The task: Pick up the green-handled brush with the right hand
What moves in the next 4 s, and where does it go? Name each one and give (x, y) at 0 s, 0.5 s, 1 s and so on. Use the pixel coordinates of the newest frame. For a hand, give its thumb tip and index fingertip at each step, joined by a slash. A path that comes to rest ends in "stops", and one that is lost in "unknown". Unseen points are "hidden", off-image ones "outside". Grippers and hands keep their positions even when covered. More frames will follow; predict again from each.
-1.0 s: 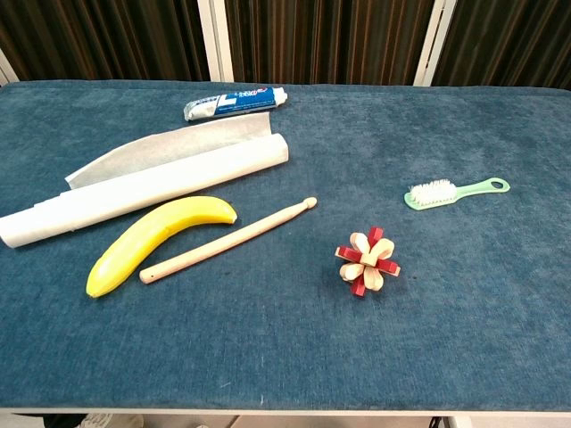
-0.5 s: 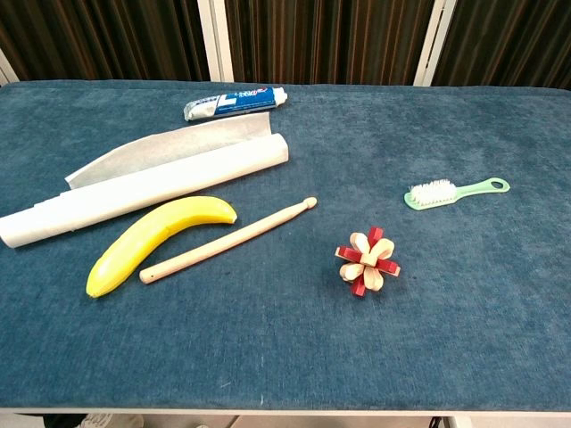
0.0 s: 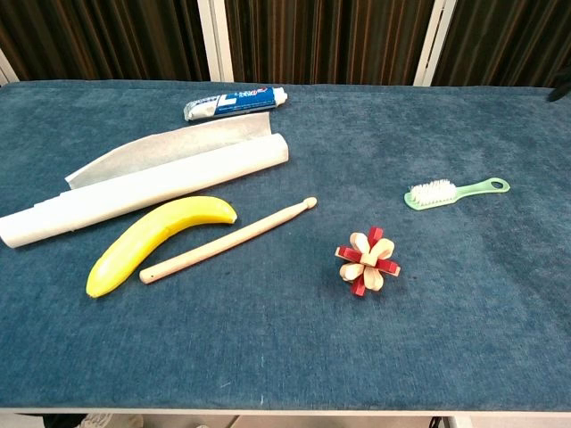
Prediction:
green-handled brush with white bristles: (453, 193) (453, 193) (453, 193) (453, 193) (451, 193) (449, 192) (439, 181) (410, 139) (378, 94)
right robot hand: (569, 138)/(549, 100) (502, 184)/(472, 152) (489, 192)/(472, 177) (476, 194)/(466, 184) (472, 194)/(464, 184) (469, 193)/(461, 183) (461, 181)/(454, 171) (435, 141)/(427, 130) (408, 99)/(398, 86)

